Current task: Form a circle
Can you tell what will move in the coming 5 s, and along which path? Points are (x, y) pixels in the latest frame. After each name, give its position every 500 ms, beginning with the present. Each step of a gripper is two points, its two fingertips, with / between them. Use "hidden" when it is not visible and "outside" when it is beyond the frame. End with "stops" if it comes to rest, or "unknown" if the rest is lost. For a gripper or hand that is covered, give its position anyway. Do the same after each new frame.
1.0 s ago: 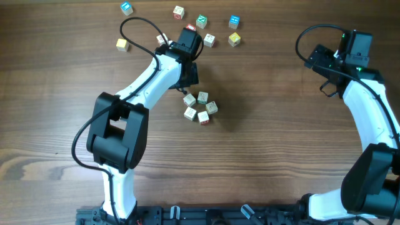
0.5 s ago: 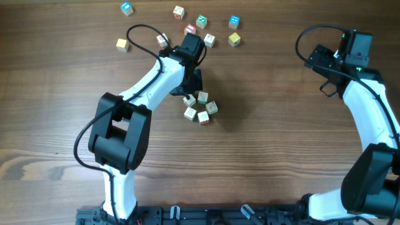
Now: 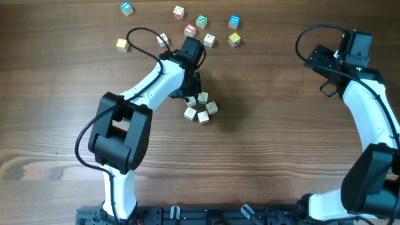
robot's left gripper: (187, 92)/(188, 92) (184, 94)/(185, 94) (183, 95)/(185, 95) (149, 89)/(174, 80) (148, 91)/(174, 81) (120, 56)/(152, 41) (111, 60)/(145, 51) (115, 107)/(143, 100) (109, 122)/(137, 116) stops

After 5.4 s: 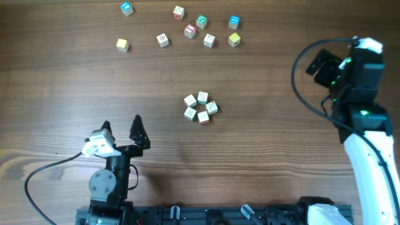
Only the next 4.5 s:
robot's right gripper: (318, 54)/(350, 69) (270, 90)/(298, 87) (264, 128)/(289, 128) (270, 126)/(296, 125) (273, 121)/(303, 112) stops

